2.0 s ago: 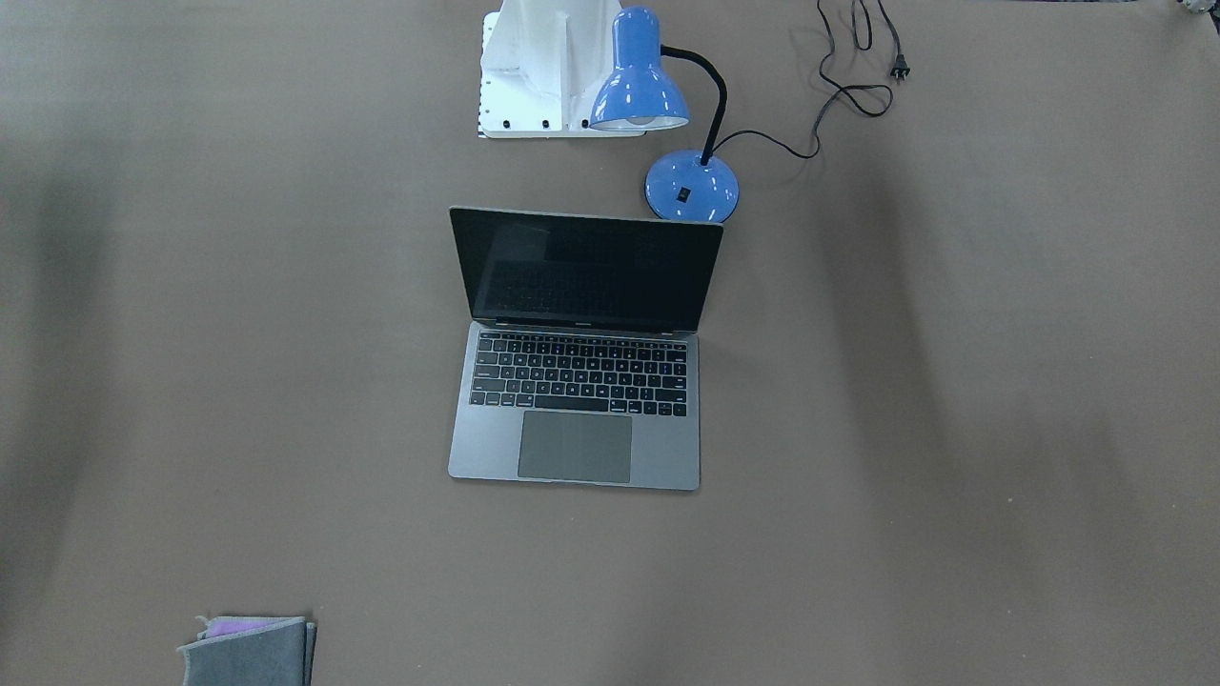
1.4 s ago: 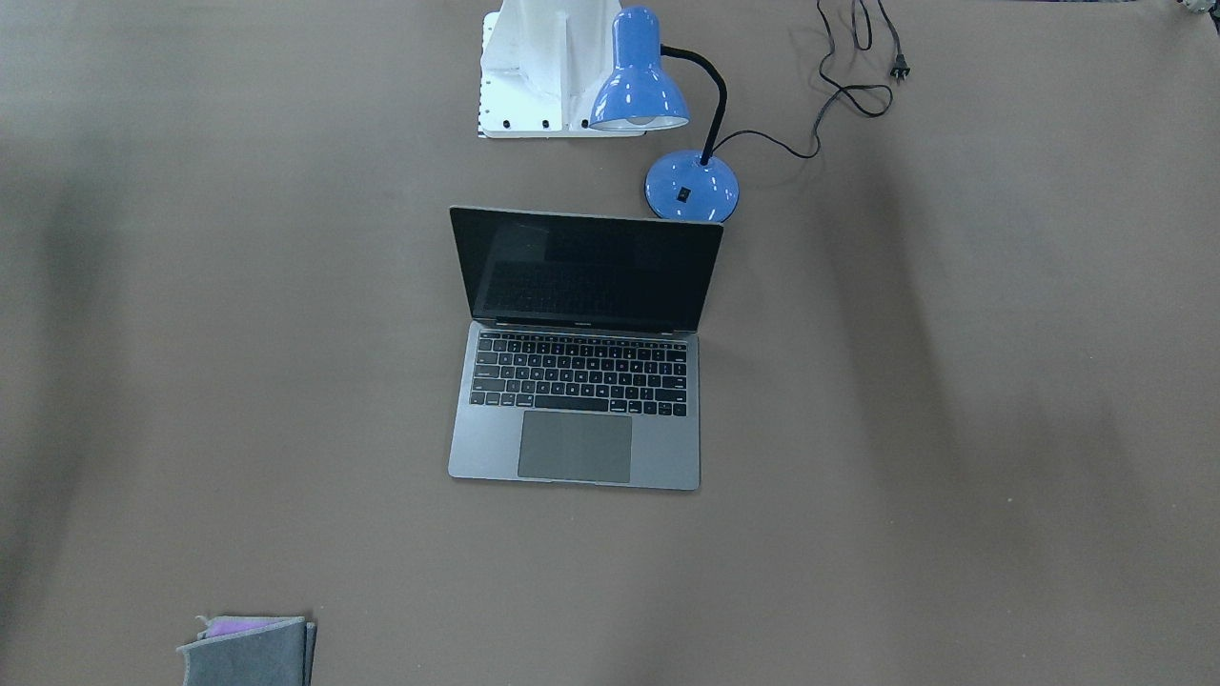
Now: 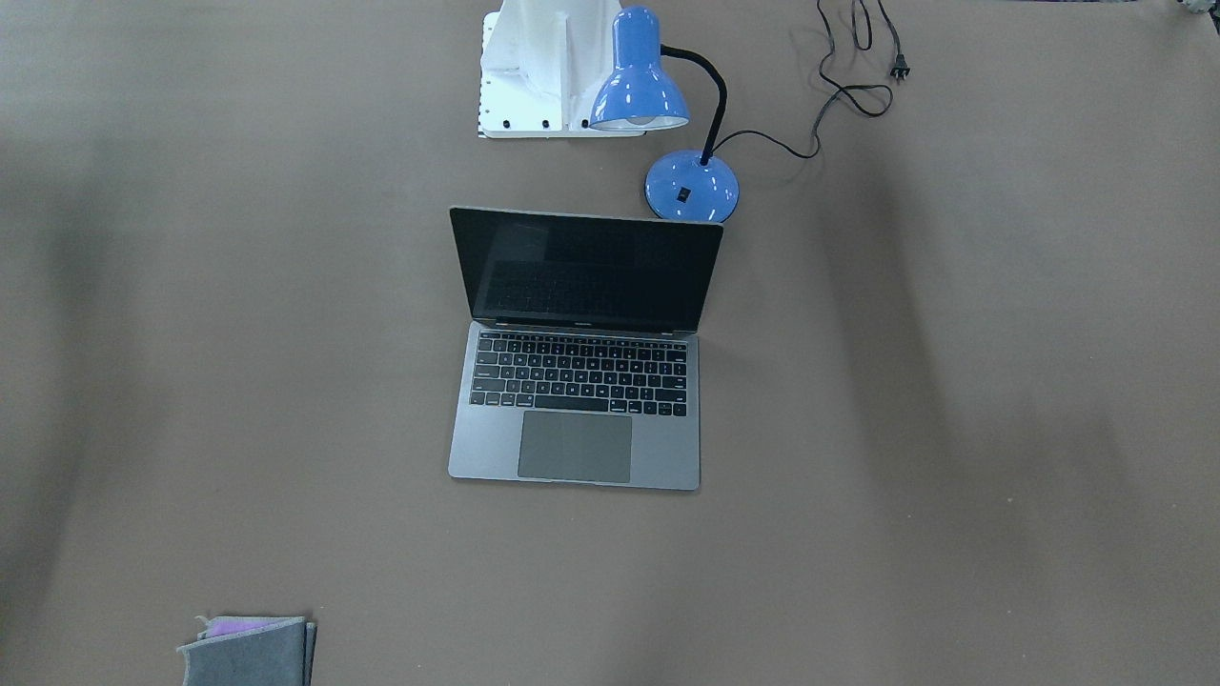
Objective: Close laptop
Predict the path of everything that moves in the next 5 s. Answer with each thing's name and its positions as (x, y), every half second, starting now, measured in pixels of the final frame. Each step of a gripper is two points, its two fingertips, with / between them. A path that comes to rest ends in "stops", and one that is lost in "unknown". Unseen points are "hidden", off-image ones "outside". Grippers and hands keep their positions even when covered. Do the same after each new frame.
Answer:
silver laptop: (581, 349) (581, 349) (581, 349) (581, 349) (581, 349) (581, 353) (580, 360) (580, 368) (579, 378) (577, 390) (576, 403)
robot's left gripper: outside outside outside/(1161, 266) (995, 265)/(988, 264) (821, 226)/(821, 226) (732, 191)/(732, 191) (675, 189)/(675, 189) (662, 216)/(662, 216) (668, 253)/(668, 253) (663, 318)/(663, 318) (661, 386)/(661, 386)
robot's right gripper: outside (74, 239)/outside (293, 171)/(254, 180) (422, 147)/(418, 147) (454, 170)/(454, 170) (467, 181)/(467, 181) (469, 200)/(469, 200) (469, 230)/(469, 230) (474, 284)/(474, 284) (477, 337)/(477, 337) (484, 398)/(484, 398)

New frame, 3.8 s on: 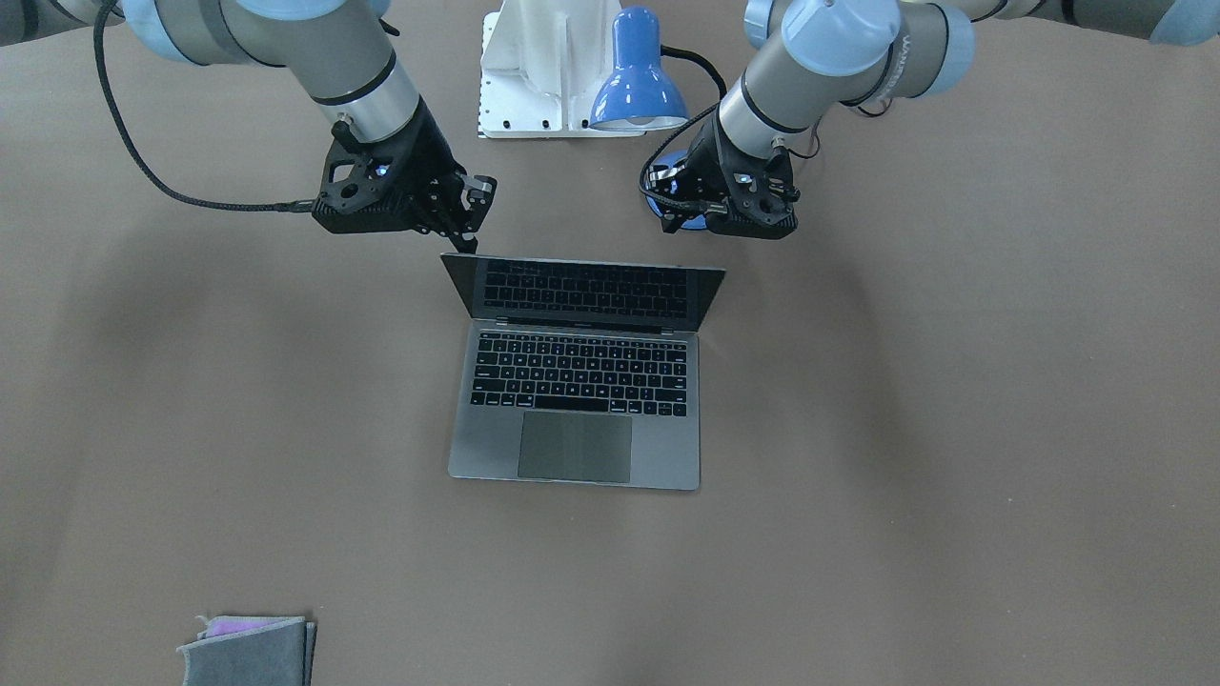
silver laptop: (579, 372) (578, 385) (576, 397) stops
robot's left gripper: (662, 230)/(662, 230) (667, 283)/(667, 283) (663, 357)/(663, 357) (661, 424)/(661, 424) (663, 461)/(663, 461) (664, 463)/(663, 463) (713, 451)/(694, 451) (975, 379)/(903, 366) (1199, 321)/(1116, 302) outside outside
robot's right gripper: (473, 253)/(473, 253) (477, 316)/(477, 316) (479, 368)/(479, 368) (491, 433)/(491, 433) (496, 460)/(496, 460) (496, 455)/(496, 455) (448, 457)/(440, 456) (232, 404)/(171, 404) outside outside outside

